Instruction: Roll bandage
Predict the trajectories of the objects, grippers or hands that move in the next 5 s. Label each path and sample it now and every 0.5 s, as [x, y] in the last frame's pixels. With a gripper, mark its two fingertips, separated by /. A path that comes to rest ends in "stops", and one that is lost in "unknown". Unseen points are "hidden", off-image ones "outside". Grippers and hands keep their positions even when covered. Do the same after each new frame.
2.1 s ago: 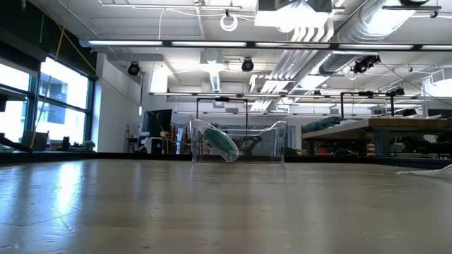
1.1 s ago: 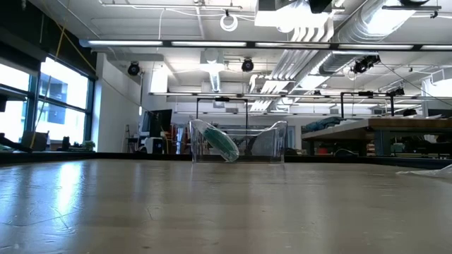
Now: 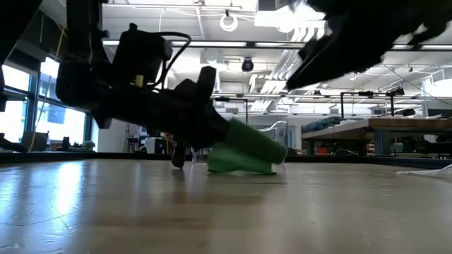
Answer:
green bandage roll: [249, 149] [248, 148] [244, 147] [244, 119] [253, 74] [263, 58] [268, 47] [269, 55] [254, 129] [249, 151] [244, 155]
robot's left gripper: [240, 138]/[240, 137] [238, 145]/[239, 144] [237, 146]/[238, 145] [221, 121]/[221, 120] [235, 82]/[235, 81] [240, 58]/[240, 56] [250, 39]/[250, 37] [252, 41]/[251, 39] [246, 106]/[246, 107] [239, 136]/[242, 138] [217, 157]/[219, 164]
robot's right gripper: [297, 78]/[289, 82] [248, 164]/[247, 161] [245, 182]/[245, 182] [257, 94]/[257, 94] [256, 26]/[256, 26] [256, 48]/[256, 48] [257, 36]/[256, 42] outside/[262, 12] [257, 77]/[254, 87] [249, 126]/[249, 131] [239, 137]/[242, 140]

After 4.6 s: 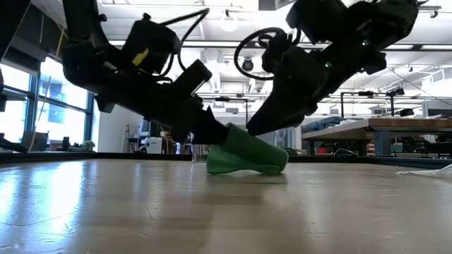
green bandage roll: [249, 152] [242, 156] [236, 159] [234, 159] stops
clear zip bag: [438, 171] [438, 171] [438, 171] [438, 171] [438, 171] [422, 157] [395, 132] [369, 107] [338, 8] hidden hidden
robot's left gripper: [236, 138]/[240, 141] [216, 155]/[217, 163] [198, 133]/[201, 138] [215, 153]/[219, 155] [212, 129]/[216, 129] [209, 101]/[214, 92] [218, 62]/[221, 44] [218, 28]/[219, 6] outside outside outside
robot's right gripper: [247, 128]/[248, 132] [238, 145]/[241, 147] [234, 148]/[237, 150] [240, 144]/[239, 148] [267, 107]/[266, 111] [448, 147]/[445, 147] outside [353, 88]/[353, 88] outside outside outside

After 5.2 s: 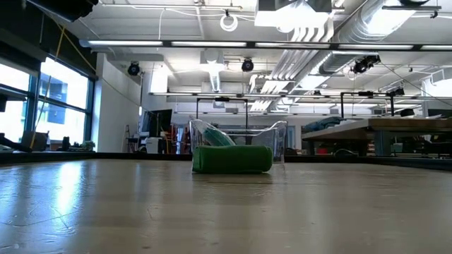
clear zip bag: hidden hidden [268, 89] [279, 94] [287, 95] [289, 81] [293, 79] [298, 79] [298, 89] [269, 98] [271, 96]
robot's left gripper: outside outside [222, 63]/[222, 63] [239, 56]/[239, 56] [233, 50]/[234, 47] [253, 4]/outside outside [257, 6]/[257, 6] [256, 9]/[256, 9] [253, 8]/[253, 8] [252, 7]/[252, 7]
robot's right gripper: outside outside outside [247, 36]/[244, 40] [270, 71]/[270, 71] [278, 30]/[278, 30] [278, 30]/[278, 30] [278, 1]/[273, 12] [254, 1]/[252, 5] [273, 35]/[273, 35] [324, 73]/[324, 73]

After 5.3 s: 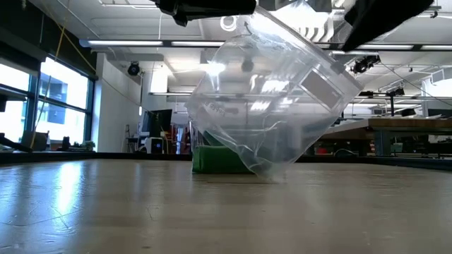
clear zip bag: [273, 95] [273, 95] [271, 95] [276, 95] [274, 95] [273, 95] [274, 95] [253, 91] [255, 72] [254, 57] [238, 80]
robot's left gripper: [252, 7]/[252, 7] [252, 7]/[252, 7] [252, 7]/[252, 7] [252, 7]/[252, 7] [252, 6]/[252, 6] [253, 6]/[253, 6] [253, 6]/[253, 6] [254, 3]/[254, 3] [250, 4]/[251, 2] outside outside
robot's right gripper: [345, 55]/[344, 55] [298, 46]/[294, 51] [324, 80]/[322, 80] [314, 31]/[307, 39] [296, 23]/[292, 29] [296, 30]/[291, 35] [291, 24]/[287, 29] [287, 51]/[283, 54] [303, 55]/[302, 55] [299, 29]/[299, 29] [273, 40]/[273, 40]

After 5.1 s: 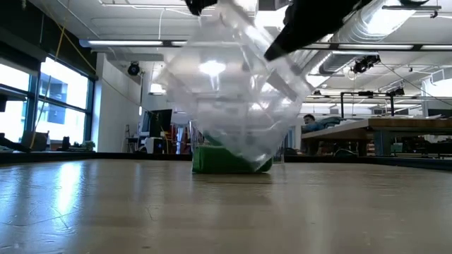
clear zip bag: [234, 85] [224, 68] [213, 99] [216, 100] [211, 107] [207, 110] [219, 100] [221, 97] [218, 95] [210, 91] [208, 90]
robot's left gripper: outside outside [229, 47]/[231, 45] [226, 61]/[226, 59] [216, 73]/[216, 73] [216, 68]/[216, 68] [218, 60]/[218, 60] [222, 49]/[222, 49] [221, 52]/[221, 52] [225, 41]/[225, 41] [225, 39]/[228, 34]
robot's right gripper: [268, 52]/[268, 52] [250, 38]/[250, 38] [237, 75]/[237, 75] [234, 76]/[234, 76] [230, 71]/[230, 71] [234, 53]/[230, 49] [227, 58]/[224, 50] [233, 71]/[229, 69] [224, 51]/[223, 47] [230, 70]/[229, 65] [233, 74]/[233, 74]

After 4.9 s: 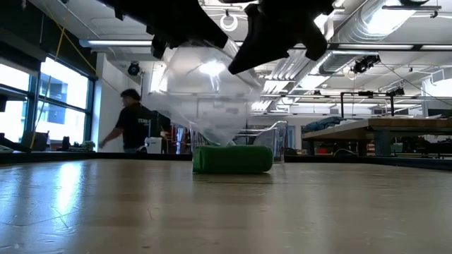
green bandage roll: [232, 159] [233, 159] [232, 159] [232, 159] [232, 159] [232, 159] [234, 159] [237, 159] [240, 159] [244, 93] [247, 116]
clear zip bag: [207, 90] [209, 87] [208, 85] [204, 88] [195, 103] [187, 117] [182, 126] [183, 127] [183, 128] [205, 130] [213, 124]
robot's left gripper: [224, 42]/[226, 40] [229, 39]/[231, 33] [209, 55]/[209, 55] [212, 46]/[212, 44] [203, 53]/[203, 53] [185, 64]/[185, 64] [165, 104]/[165, 104] [163, 106]/[163, 106] [167, 105]/[167, 105] [194, 113]/[194, 113] [210, 109]/[210, 109]
robot's right gripper: [231, 70]/[231, 70] [229, 66]/[229, 66] [224, 59]/[224, 59] [214, 44]/[214, 44] [219, 46]/[219, 46] [191, 84]/[191, 83] [236, 108]/[227, 102] [250, 150]/[242, 147] [254, 161]/[253, 161] [256, 73]/[256, 74] [264, 123]/[263, 123]

